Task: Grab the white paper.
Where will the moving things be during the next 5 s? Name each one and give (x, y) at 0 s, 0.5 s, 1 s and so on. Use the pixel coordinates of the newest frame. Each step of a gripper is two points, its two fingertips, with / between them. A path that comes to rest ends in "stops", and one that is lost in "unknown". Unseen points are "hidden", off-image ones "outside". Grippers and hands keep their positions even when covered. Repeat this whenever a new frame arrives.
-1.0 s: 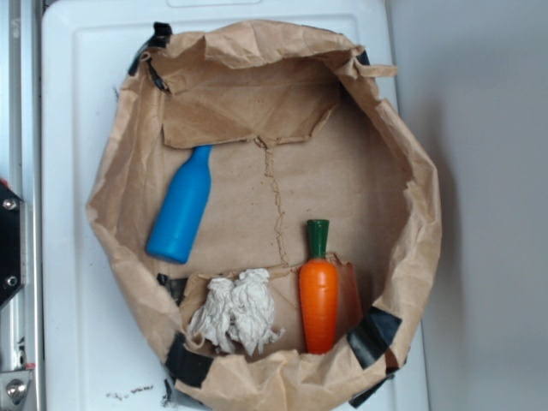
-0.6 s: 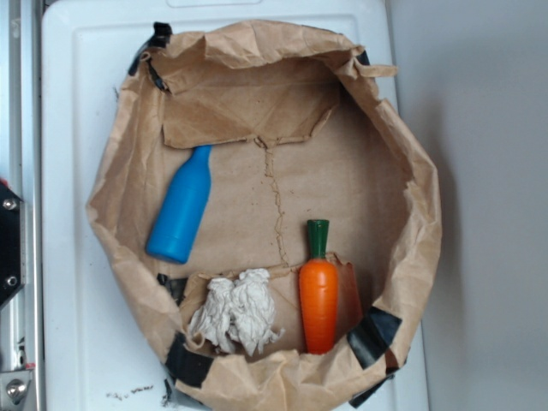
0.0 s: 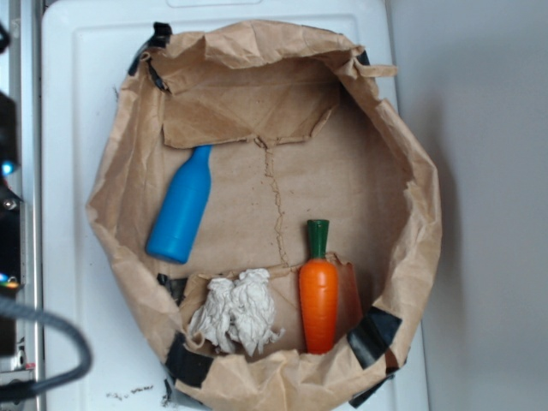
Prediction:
crumpled white paper: (236, 311) (236, 311) (236, 311) (236, 311) (236, 311) (236, 311) (236, 311) (236, 311) (236, 311) (221, 300) (190, 261)
black robot gripper: outside (83, 233)/(88, 138) (135, 261)/(143, 165) (187, 290)/(199, 192) (193, 264)/(215, 174) (194, 200)/(241, 132) (233, 219)/(291, 167) (243, 274)/(295, 228) (211, 317)/(265, 277) (208, 298)/(233, 280) (179, 248)/(204, 231)

